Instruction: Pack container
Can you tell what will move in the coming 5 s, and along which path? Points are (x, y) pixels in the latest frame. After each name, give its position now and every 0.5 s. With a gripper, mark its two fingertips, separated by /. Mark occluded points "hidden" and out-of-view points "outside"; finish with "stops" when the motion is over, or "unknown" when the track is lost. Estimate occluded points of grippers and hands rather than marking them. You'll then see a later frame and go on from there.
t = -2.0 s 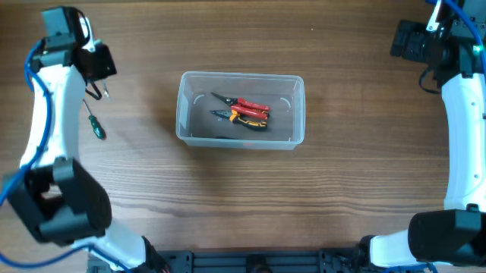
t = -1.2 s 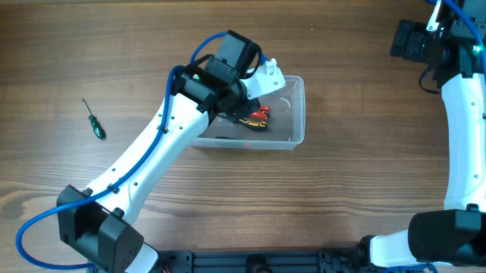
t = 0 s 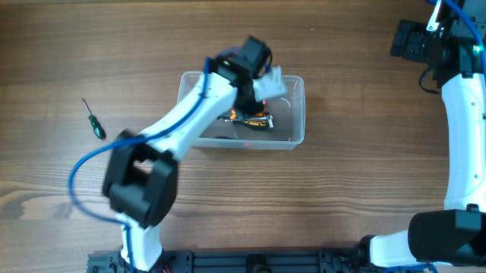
robot's left gripper: (251, 101)/(253, 107) (153, 37)/(164, 42) (120, 110)/(131, 107) (95, 116)/(105, 110) (91, 114)/(103, 109) (90, 126)/(102, 120) (94, 128)/(104, 123) (96, 130)/(107, 125) (101, 127)/(103, 127) (71, 88)/(73, 87) (204, 78)/(206, 79)

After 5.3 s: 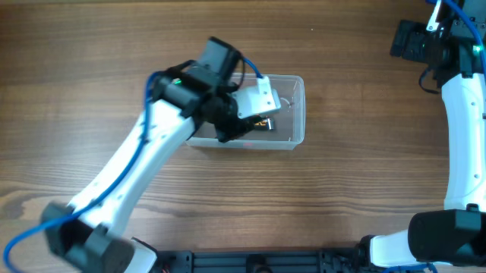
robot's left gripper: (252, 121)/(252, 122) (238, 119)/(238, 120) (229, 101)/(238, 132) outside outside outside (7, 99)/(74, 83) (103, 134)/(141, 125) (114, 141)/(149, 134) (121, 146)/(154, 139) (122, 147)/(158, 142)

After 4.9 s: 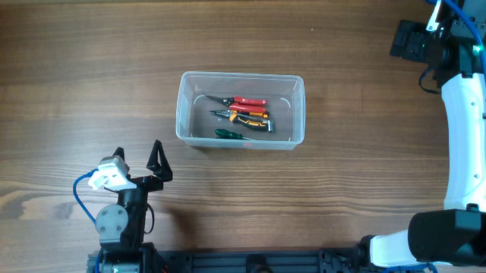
robot's right gripper: (404, 37)/(452, 44) (404, 37)/(452, 44) (402, 38)/(451, 45) (434, 66)/outside (378, 113)/(432, 112) (359, 133)/(401, 134) (338, 141)/(379, 134) stops

